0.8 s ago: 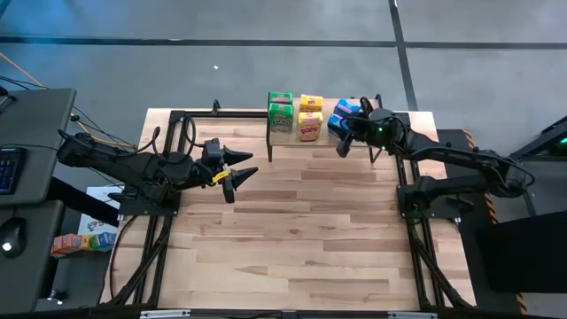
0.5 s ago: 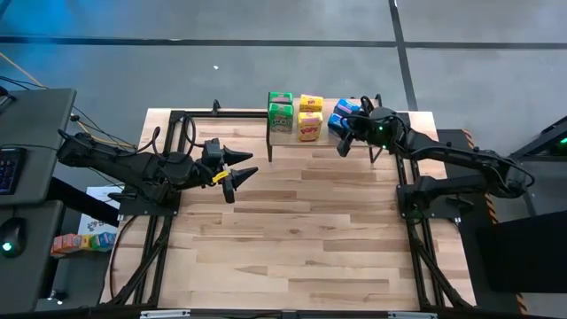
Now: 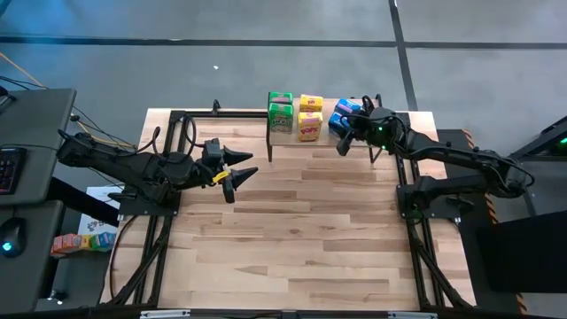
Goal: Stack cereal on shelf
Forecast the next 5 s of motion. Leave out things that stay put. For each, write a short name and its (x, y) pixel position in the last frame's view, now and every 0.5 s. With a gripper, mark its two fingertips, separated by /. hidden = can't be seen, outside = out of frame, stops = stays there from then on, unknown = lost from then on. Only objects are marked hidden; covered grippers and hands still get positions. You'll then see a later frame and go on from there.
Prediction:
robot's left gripper: (253, 156)/(258, 168) (253, 156)/(258, 168) (253, 156)/(258, 168) (252, 153)/(257, 166) (252, 153)/(257, 166) (252, 153)/(257, 166) (252, 153)/(257, 166) (243, 153)/(245, 168) (229, 163)/(229, 164) (220, 175)/(220, 175) (218, 177)/(218, 177)
robot's right gripper: (329, 125)/(334, 118) (329, 125)/(335, 115) (340, 116)/(347, 105) (337, 154)/(338, 153) (335, 152)/(335, 152) (338, 144)/(338, 144) (342, 137)/(342, 137) (354, 156)/(354, 156) (341, 154)/(341, 154) (336, 160)/(336, 160) (346, 167)/(346, 167)

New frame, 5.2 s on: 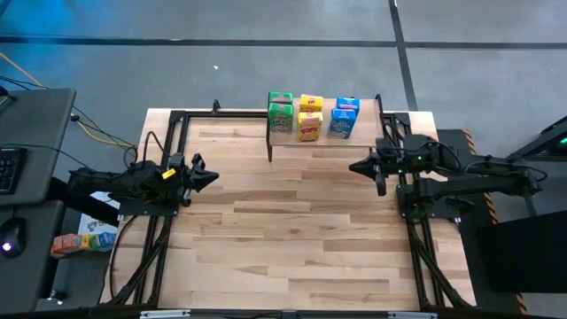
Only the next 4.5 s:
robot's right gripper: (349, 168)/(349, 168) (348, 184)/(348, 184) (349, 179)/(349, 179) (348, 177)/(348, 177) (349, 181)/(349, 181) (352, 178)/(352, 178) stops

